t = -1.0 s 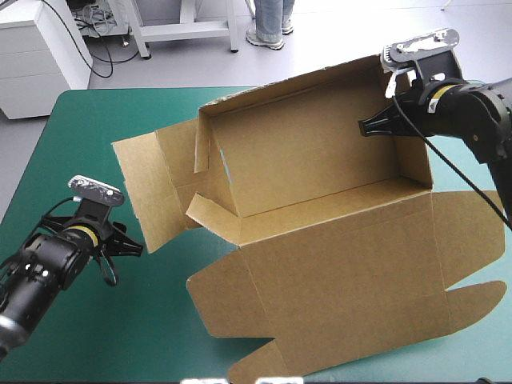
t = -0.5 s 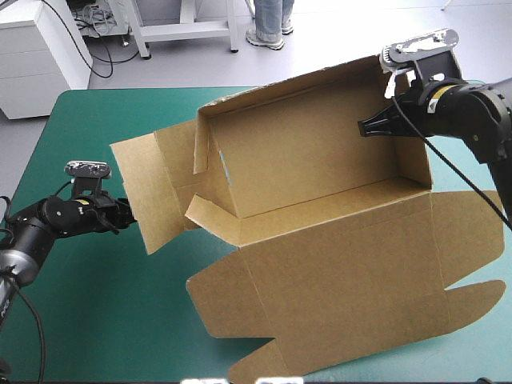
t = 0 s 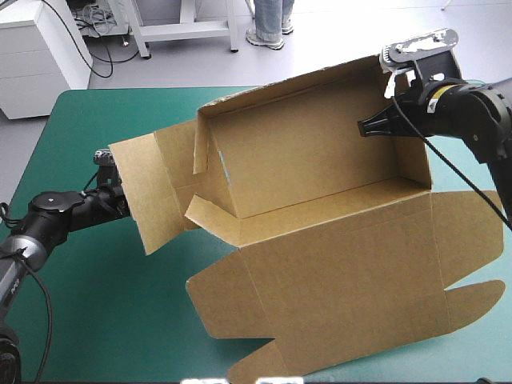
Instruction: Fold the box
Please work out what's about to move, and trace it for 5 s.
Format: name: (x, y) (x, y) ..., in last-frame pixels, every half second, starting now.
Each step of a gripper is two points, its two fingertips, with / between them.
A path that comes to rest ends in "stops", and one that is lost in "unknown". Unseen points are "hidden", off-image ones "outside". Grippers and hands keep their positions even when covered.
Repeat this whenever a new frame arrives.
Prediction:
brown cardboard box: (318, 222) (318, 230) (318, 237) (317, 243) (309, 244) (299, 246) (279, 257) (267, 265) (267, 266) (271, 262) (273, 260)
left gripper: (158, 187)/(160, 193) (171, 181)/(172, 187) (183, 176)/(185, 182) (194, 171)/(195, 177) (199, 170)/(199, 176) (195, 160)/(196, 168) (184, 167)/(189, 171) (187, 173)/(195, 175) (191, 176)/(201, 177) (190, 177)/(205, 179) (184, 169)/(203, 172)
right gripper: (397, 118)/(405, 118) (383, 125)/(391, 124) (370, 131)/(378, 130) (355, 135)/(363, 134) (336, 133)/(344, 132) (329, 134)/(337, 133) (323, 155)/(331, 153) (322, 171)/(330, 170) (320, 175)/(331, 174) (312, 169)/(330, 166) (308, 164)/(330, 160)

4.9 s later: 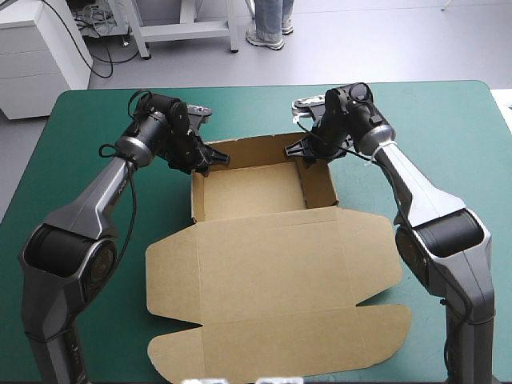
brown cardboard box: (273, 260) (273, 260) (273, 260) (273, 260) (273, 260) (281, 259) (353, 237) (433, 230) (445, 230) stops
left gripper: (187, 172)/(206, 175) (175, 160)/(196, 162) (160, 145)/(187, 147) (125, 117)/(148, 127) (97, 245)/(112, 250) (71, 304)/(96, 295) (62, 310)/(94, 296) stops
right gripper: (307, 166)/(330, 162) (310, 156)/(333, 153) (319, 137)/(344, 133) (329, 128)/(357, 126) (315, 158)/(339, 153) (319, 167)/(330, 164) (409, 155)/(416, 155) (500, 166)/(501, 168) outside outside (510, 146)/(510, 146)

